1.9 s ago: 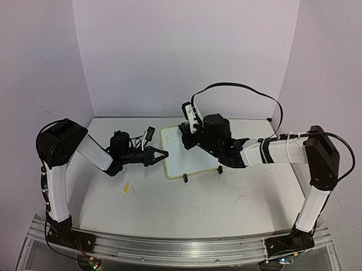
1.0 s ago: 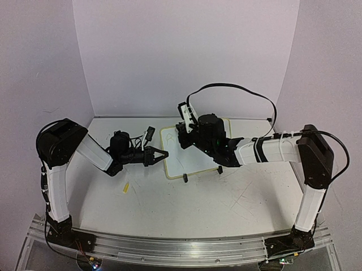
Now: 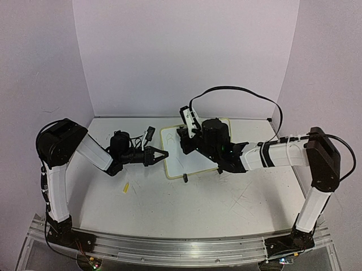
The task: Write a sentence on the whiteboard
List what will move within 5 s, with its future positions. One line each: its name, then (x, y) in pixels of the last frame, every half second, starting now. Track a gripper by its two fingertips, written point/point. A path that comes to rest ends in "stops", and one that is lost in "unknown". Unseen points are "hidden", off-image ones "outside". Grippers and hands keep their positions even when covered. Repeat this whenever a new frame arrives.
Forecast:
yellow marker: (179, 132) (178, 133) (179, 133) (179, 134) (179, 135) (179, 139) (188, 128) (189, 128) (188, 128) (185, 130) (183, 131)
robot's right gripper: (179, 130)/(180, 129) (178, 132)/(179, 131) (178, 132)/(180, 131) (178, 132)/(180, 131) (179, 134)/(180, 134) (179, 139)/(180, 138) (188, 126)/(189, 125) (189, 125)/(191, 125) (188, 127)/(189, 127) (185, 128)/(186, 127) (183, 129)/(185, 129)

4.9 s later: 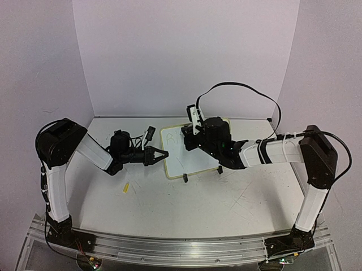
yellow marker: (183, 131) (184, 134) (187, 136) (186, 139) (190, 135) stops
robot's right gripper: (183, 129)/(185, 128) (184, 131)/(185, 131) (188, 135)/(189, 134) (186, 138)/(188, 137) (186, 136)/(188, 135) (193, 130)/(194, 130) (191, 132)/(192, 132) (194, 130)/(195, 130) (195, 129)/(196, 129) (193, 128)/(194, 128) (191, 130)/(192, 130)

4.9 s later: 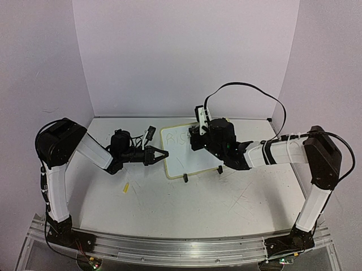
yellow marker: (191, 132) (195, 134) (199, 132) (200, 132) (202, 136) (203, 138) (201, 135) (200, 134) (200, 135) (197, 138) (186, 144)
robot's right gripper: (191, 129)/(192, 129) (192, 135)/(193, 135) (200, 130)/(201, 129) (198, 131)/(199, 130) (201, 134)/(203, 134) (201, 137)/(203, 136) (200, 132)/(201, 131) (200, 133)/(201, 133) (201, 132)/(202, 132) (196, 138)/(197, 137) (194, 125)/(196, 124)

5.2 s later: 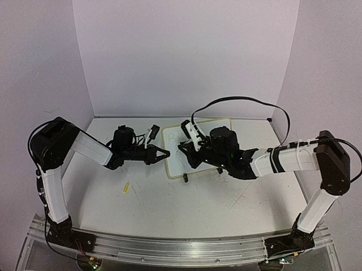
yellow marker: (181, 147) (176, 146) (177, 147) (177, 149) (177, 151) (177, 154) (177, 150) (177, 146) (177, 146) (177, 148) (178, 152)
robot's right gripper: (180, 145)/(181, 144) (173, 144)/(174, 143) (176, 144)/(177, 143) (175, 146)/(176, 145) (176, 155)/(177, 154) (176, 153)/(178, 152) (176, 147)/(178, 147) (176, 144)/(177, 143) (176, 143)/(177, 143) (177, 146)/(178, 145) (178, 150)/(179, 149)

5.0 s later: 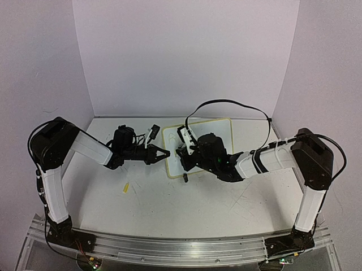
robot's right gripper: (178, 150)/(179, 150) (179, 153)/(180, 152) (179, 154)/(180, 154) (184, 147)/(186, 146) (176, 149)/(177, 148) (175, 150)/(176, 149) (173, 148)/(175, 148) (176, 147)/(177, 147) (187, 145)/(188, 145) (182, 147)/(183, 146) (181, 144)/(183, 143)

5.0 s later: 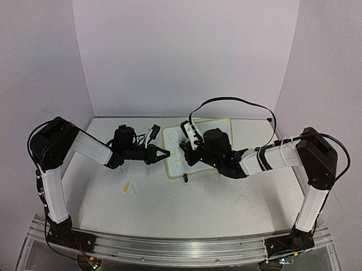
yellow marker: (182, 147) (183, 147) (184, 151) (184, 154) (184, 151) (190, 147) (190, 147) (188, 145) (188, 147) (188, 150) (189, 152)
robot's right gripper: (181, 144)/(183, 143) (182, 145)/(184, 144) (184, 149)/(185, 148) (184, 152)/(185, 152) (184, 148)/(185, 148) (193, 144)/(194, 143) (189, 146)/(190, 146) (188, 143)/(189, 142) (187, 143)/(188, 142) (188, 147)/(189, 146) (189, 151)/(190, 150)

